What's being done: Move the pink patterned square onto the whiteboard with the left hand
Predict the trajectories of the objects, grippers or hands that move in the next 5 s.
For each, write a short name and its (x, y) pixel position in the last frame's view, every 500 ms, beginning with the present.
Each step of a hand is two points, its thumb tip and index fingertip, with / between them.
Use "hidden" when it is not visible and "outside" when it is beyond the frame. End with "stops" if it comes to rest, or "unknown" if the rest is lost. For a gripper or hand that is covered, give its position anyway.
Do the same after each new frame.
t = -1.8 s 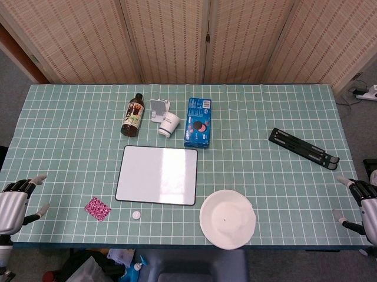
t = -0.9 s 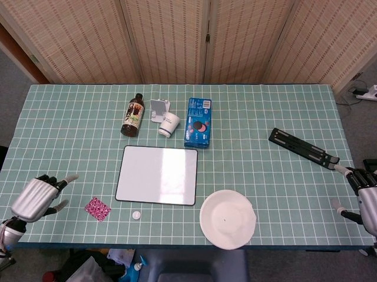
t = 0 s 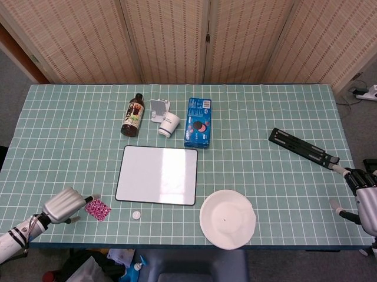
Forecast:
pink patterned card: (98, 209) (98, 209) (98, 209) (98, 209) (97, 210) (97, 211) (96, 211) (95, 206) (107, 193) (130, 182) (145, 179)
left robot hand: (80, 218)/(100, 196) (86, 218)/(103, 200) (88, 216)/(104, 200) (90, 216)/(104, 200) (90, 216)/(103, 201) (91, 217)/(103, 202) (91, 217)/(102, 201) (89, 211)/(99, 197) (101, 197)/(111, 184) (124, 187)/(134, 173) (135, 184)/(147, 171)
right robot hand: (331, 200)/(332, 166) (334, 202)/(335, 167) (335, 202)/(336, 167) (335, 202)/(336, 167) (335, 202)/(337, 168) (335, 203)/(338, 169) (336, 203)/(338, 169) (336, 203)/(338, 168) (336, 202)/(339, 168) (338, 202)/(341, 168) (341, 202)/(345, 169)

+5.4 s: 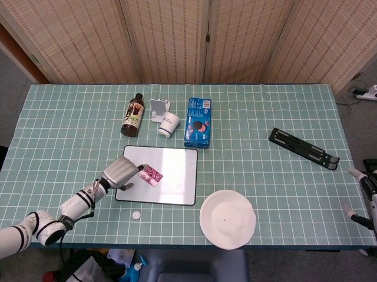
white round magnet: (137, 215) (137, 215) (137, 215) (137, 215) (136, 215) (136, 214) (136, 215) (133, 207) (134, 190) (144, 178) (150, 174)
left robot hand: (133, 184)/(147, 168) (125, 205)/(140, 194) (128, 219)/(144, 211) (133, 219)/(148, 212) (134, 219)/(147, 211) (132, 218)/(144, 209) (132, 219)/(143, 210) (129, 210)/(140, 201) (132, 194)/(140, 185) (141, 182)/(148, 172) (145, 178)/(153, 169)
right robot hand: (343, 203)/(349, 170) (338, 202)/(342, 169) (337, 201)/(340, 168) (339, 202)/(343, 169) (340, 202)/(344, 170) (340, 202)/(345, 170) (340, 203)/(345, 170) (340, 202)/(344, 169) (339, 202)/(342, 169) (341, 202)/(345, 170) (344, 204)/(351, 171)

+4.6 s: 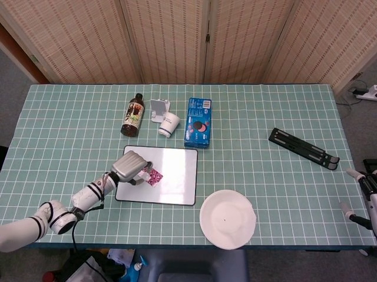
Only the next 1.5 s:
left robot hand: (143, 180)/(150, 170) (146, 178)/(154, 169) (147, 176)/(157, 161) (103, 163)/(107, 145)
right robot hand: (342, 203)/(346, 170) (345, 204)/(352, 171) (347, 204)/(354, 172) (345, 203)/(350, 170)

